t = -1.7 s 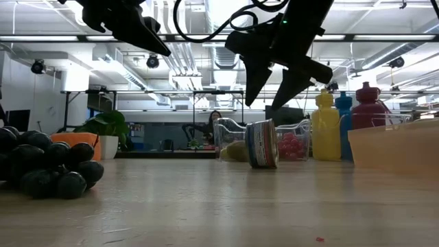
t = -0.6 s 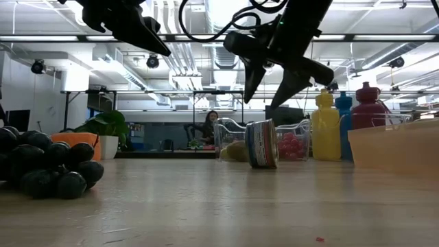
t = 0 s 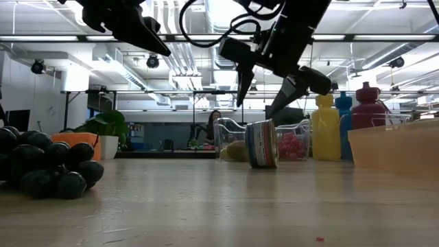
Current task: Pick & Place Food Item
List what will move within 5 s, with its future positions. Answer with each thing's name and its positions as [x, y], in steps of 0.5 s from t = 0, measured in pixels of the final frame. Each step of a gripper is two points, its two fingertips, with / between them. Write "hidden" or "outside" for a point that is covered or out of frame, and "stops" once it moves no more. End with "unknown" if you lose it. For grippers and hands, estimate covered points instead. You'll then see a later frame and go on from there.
small tin can: [262, 144] [262, 144] [262, 144] [262, 144] [262, 144] [262, 144] [264, 144] [267, 144] [269, 143] [271, 139] [275, 132]
robot's right gripper: [239, 105]/[268, 115] [234, 102]/[273, 115] [236, 105]/[277, 120] [235, 122]/[276, 135] [237, 139]/[279, 149] [238, 140]/[280, 149] [240, 141]/[281, 150] [245, 143]/[277, 149] [253, 144]/[272, 148] [260, 148]/[278, 149] [260, 139]/[276, 138]

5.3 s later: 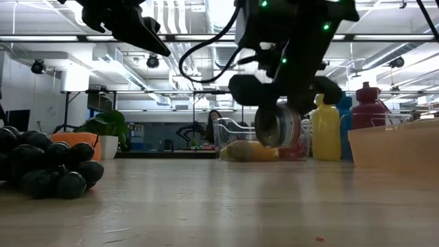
small tin can: [278, 126] [300, 99] [322, 72] [351, 84] [380, 95] [399, 108] [401, 120] [401, 128] [401, 135] [401, 142] [401, 143]
robot's right gripper: [263, 129]/[278, 128] [284, 102]/[299, 101] [306, 76]/[320, 76] [341, 85]/[355, 86] [374, 103]/[389, 104] [382, 113]/[398, 113] [381, 123]/[398, 124] [382, 130]/[398, 131] [382, 138]/[398, 140] stops

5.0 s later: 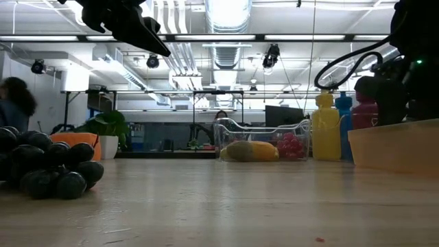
small tin can: [401, 143] [400, 143] [397, 143] [389, 143] stops
robot's left gripper: [169, 54]/[165, 53] [170, 54]/[165, 53] [169, 54]/[165, 53] [169, 54]/[165, 53] [169, 54]/[165, 53] [171, 53]/[166, 52] [153, 56]/[148, 57] [130, 44]/[126, 41] [114, 75]/[113, 75] [86, 121]/[86, 121] [85, 130]/[85, 130]
robot's right gripper: [379, 138]/[398, 140] [380, 138]/[396, 139] [373, 137]/[401, 139] [360, 117]/[388, 120] [333, 73]/[356, 79] [301, 40]/[317, 50] [298, 35]/[313, 46] stops

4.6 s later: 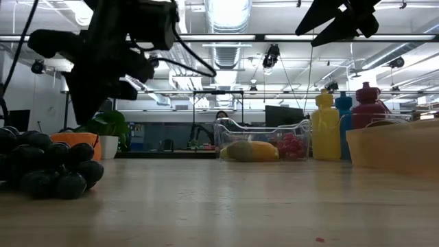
orange toy bell pepper: [75, 152] [75, 152] [90, 152] [125, 152] [151, 152] [165, 152] [176, 152] [176, 152] [218, 152] [237, 152] [249, 152]
robot's left gripper: [83, 125]/[83, 125] [85, 130]/[85, 130] [77, 137]/[77, 137] [116, 141]/[116, 141] [164, 137]/[164, 137] [186, 132]/[186, 132] [166, 115]/[166, 115] [151, 153]/[151, 153] [192, 153]/[192, 153] [221, 141]/[221, 141] [212, 93]/[212, 93]
robot's right gripper: [297, 34]/[311, 45] [297, 34]/[312, 45] [297, 34]/[311, 45] [297, 35]/[311, 45] [297, 34]/[311, 45] [297, 34]/[311, 45] [298, 36]/[310, 44] [297, 35]/[310, 44] [298, 35]/[310, 45] [301, 43]/[308, 50] [293, 72]/[295, 71]

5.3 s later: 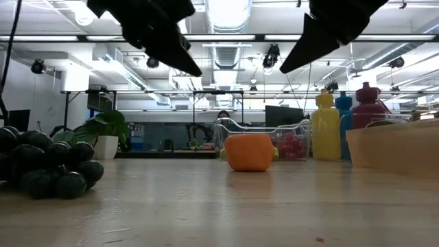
robot's left gripper: [200, 74]/[200, 74] [187, 64]/[187, 64] [187, 64]/[187, 64] [187, 64]/[187, 64] [187, 65]/[187, 64] [187, 65]/[187, 64] [187, 65]/[186, 65] [185, 67]/[185, 66] stops
robot's right gripper: [283, 71]/[285, 71] [275, 69]/[281, 67] [276, 70]/[282, 68] [275, 68]/[281, 67] [273, 74]/[276, 77] [259, 82]/[263, 86] [256, 103]/[261, 103] [244, 136]/[250, 133] [246, 147]/[250, 143] [244, 156]/[246, 150] [243, 156]/[246, 150]

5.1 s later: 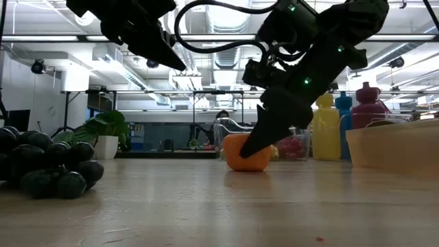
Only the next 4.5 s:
orange toy bell pepper: [247, 152] [239, 116] [254, 79] [267, 104] [268, 123] [269, 124] [270, 129] [271, 135] stops
robot's right gripper: [242, 154]/[246, 150] [232, 117]/[241, 117] [246, 79]/[258, 81] [257, 102]/[271, 105] [259, 123]/[274, 124] [260, 125]/[275, 125] [260, 125]/[276, 126] [259, 125]/[277, 126] [259, 125]/[278, 125] [253, 102]/[270, 105]

